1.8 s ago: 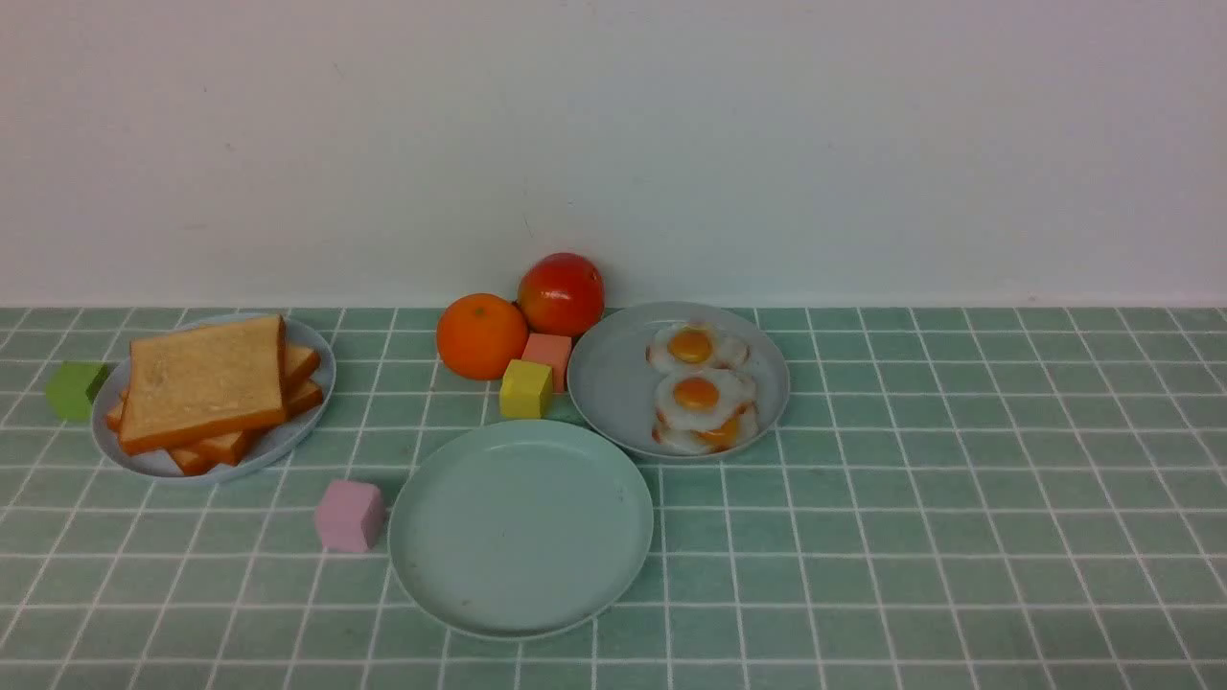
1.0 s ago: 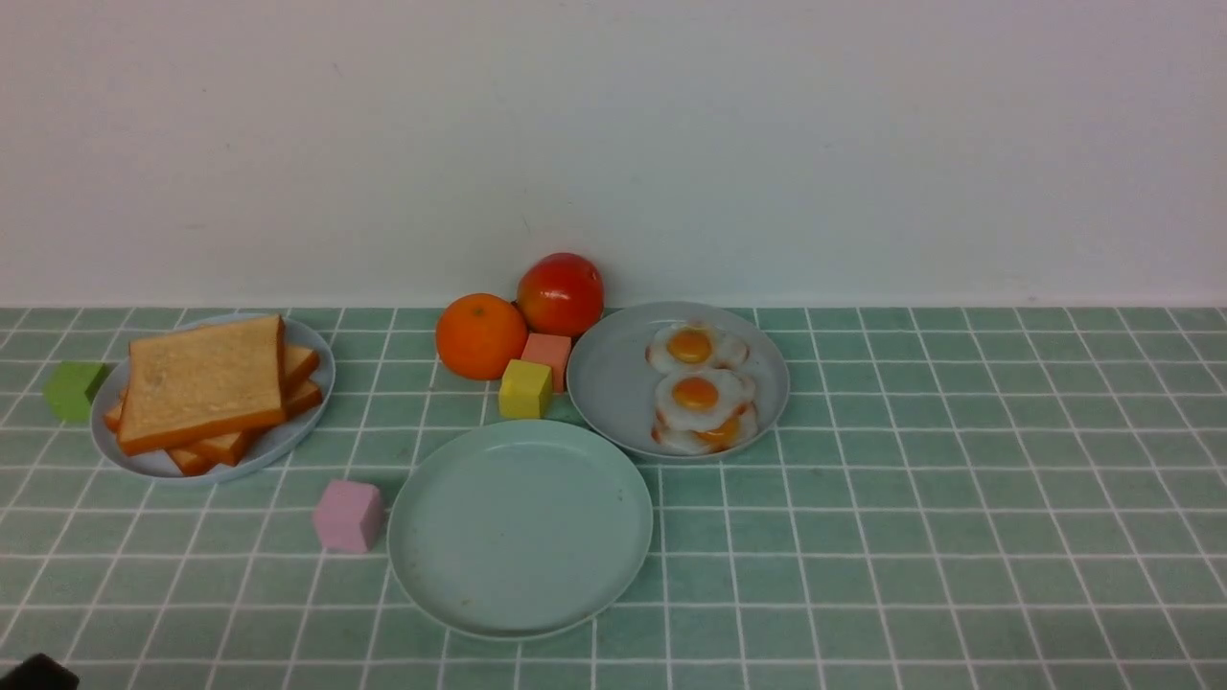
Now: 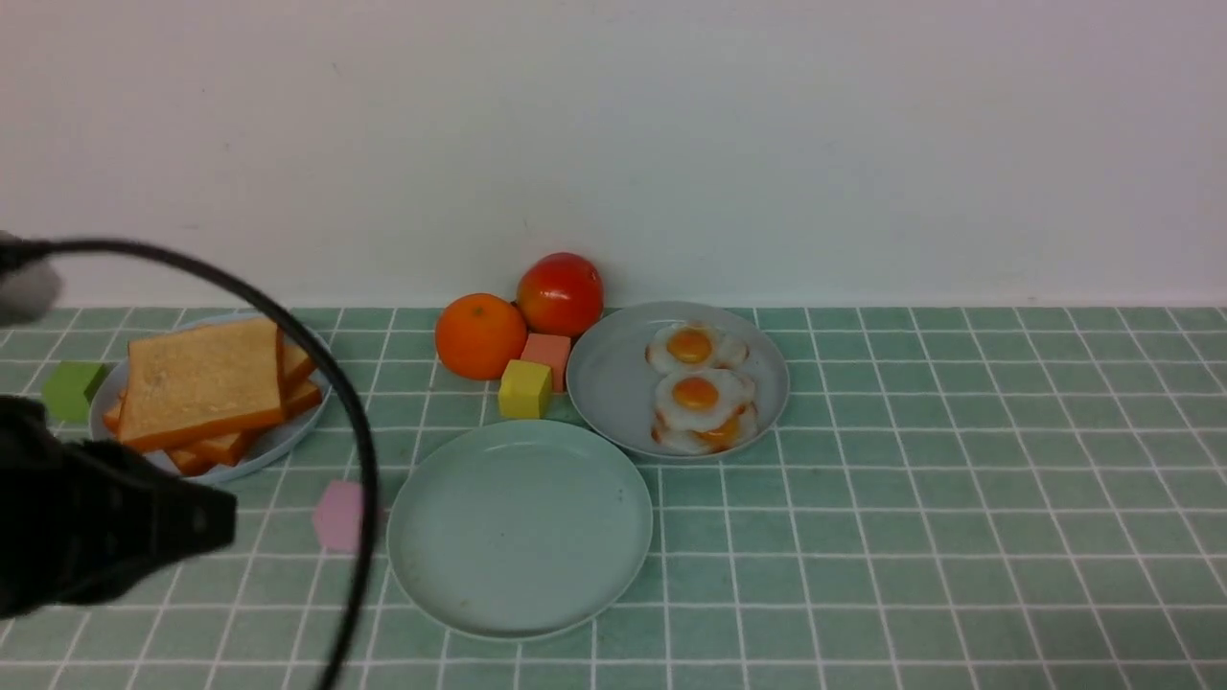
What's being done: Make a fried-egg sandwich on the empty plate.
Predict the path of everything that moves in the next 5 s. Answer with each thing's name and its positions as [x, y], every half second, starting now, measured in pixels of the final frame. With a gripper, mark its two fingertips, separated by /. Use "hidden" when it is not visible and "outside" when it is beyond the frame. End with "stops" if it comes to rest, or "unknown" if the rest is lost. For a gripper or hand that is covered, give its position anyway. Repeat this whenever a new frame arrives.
slice of toast: [203, 381] [203, 381] [203, 381] [203, 381] [202, 383] [201, 383] [220, 355] [382, 446] [493, 525] [512, 533] [520, 537]
robot's left gripper: [223, 523]/[223, 523] [295, 536]/[295, 536] [245, 399]/[245, 399] [196, 385]/[219, 421] [206, 365]/[229, 419] [215, 396]/[230, 436] [205, 391]/[206, 394] [496, 472]/[499, 476] [549, 543]/[552, 548] [548, 510]/[590, 558] [393, 348]/[393, 348]
robot's right gripper: outside outside outside outside outside outside outside outside outside [1176, 594]/[1220, 548] [847, 426]/[893, 418]

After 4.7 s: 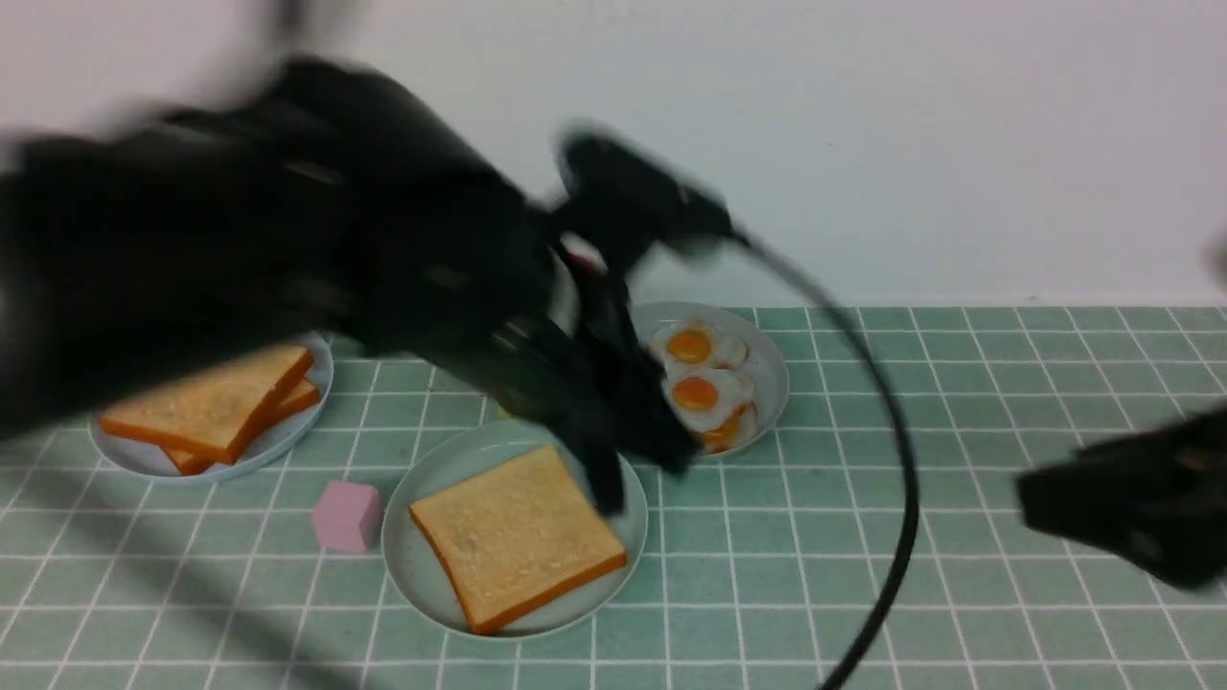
fried egg: [700, 399] [700, 399] [700, 399] [700, 399] [700, 400] [704, 391] [634, 400] [525, 483] [494, 527] stops
robot's left gripper: [591, 387]/[627, 416] [217, 454]/[217, 454] [140, 466]/[140, 466] [237, 460]/[237, 460] [237, 461]/[237, 461] [231, 468]/[231, 468] [152, 533]/[152, 533] [132, 534]/[133, 534] [136, 540]/[137, 540] [140, 544]/[141, 545] [343, 555]/[344, 555]
robot's right gripper: [1025, 504]/[1078, 479] [802, 401]/[844, 400] [736, 374]/[771, 387] [728, 373]/[768, 389] [719, 375]/[757, 391] [738, 372]/[745, 375] [720, 267]/[727, 270] [522, 438]/[529, 440] [516, 464]/[527, 467] [558, 444]/[585, 451] [827, 272]/[829, 271]

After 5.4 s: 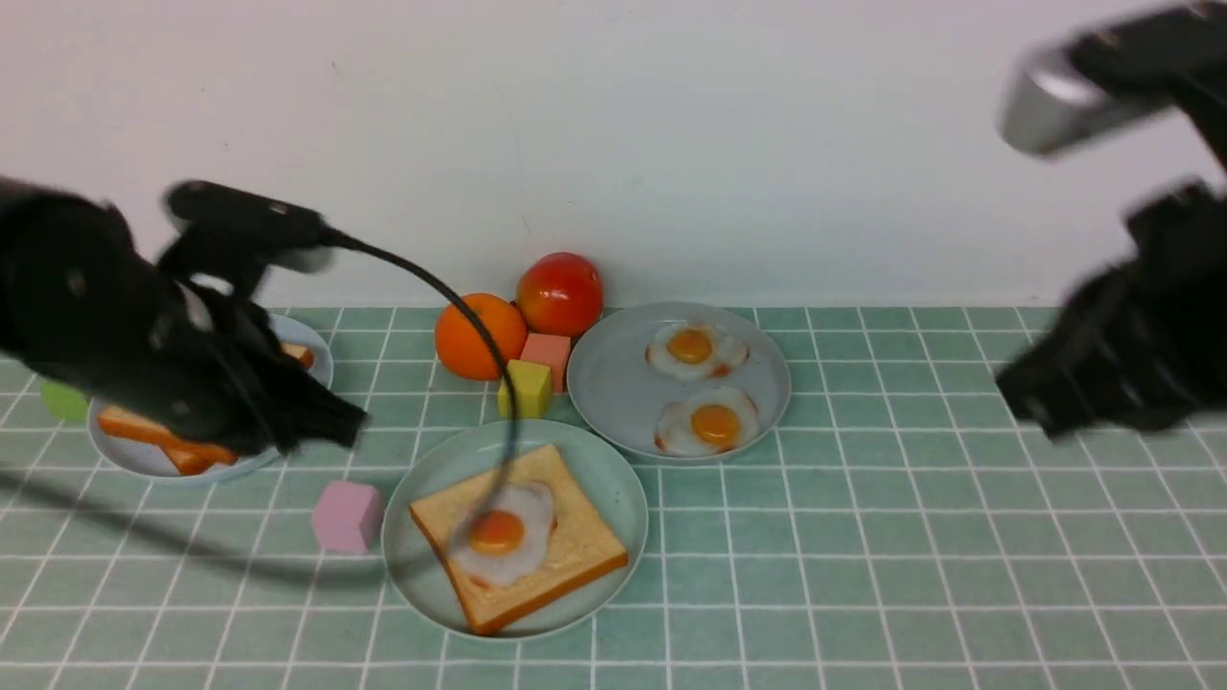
slice of toast: [207, 391] [207, 391] [198, 388] [190, 385] [445, 466] [498, 510] stops
robot's left gripper: [294, 424]/[294, 424] [200, 367]/[235, 376] [209, 411]/[273, 430] [214, 403]/[222, 405] [437, 486]/[443, 492] [501, 540]/[506, 547] [504, 536]/[516, 554] [504, 539]/[534, 574] [456, 435]/[456, 435] [182, 680]/[183, 680] outside
robot's right gripper: [1019, 394]/[1022, 392] [1088, 457]/[1093, 453] [1083, 457]/[1089, 453] [1070, 469]/[1078, 464] [1118, 460]/[1129, 453] [1133, 475]/[1145, 466] [1133, 476]/[1146, 467] [1131, 477]/[1147, 466] outside outside outside

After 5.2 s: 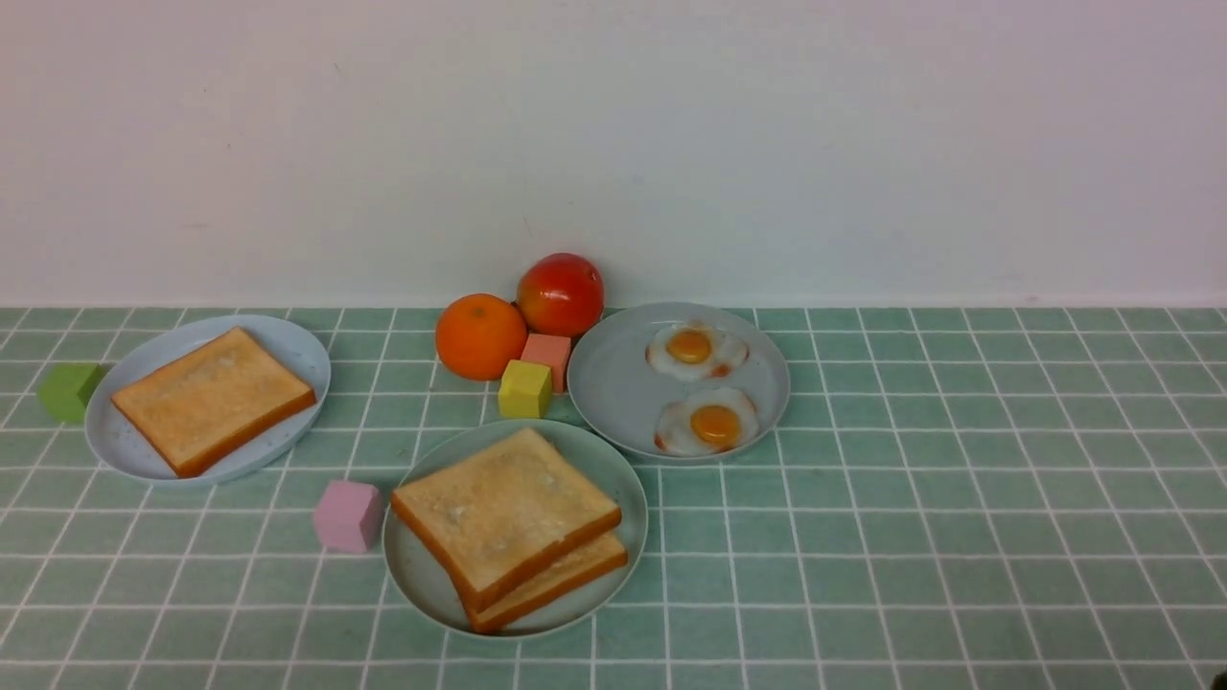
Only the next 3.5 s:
robot's left gripper: outside outside outside outside [57, 672]/[57, 672] outside stops

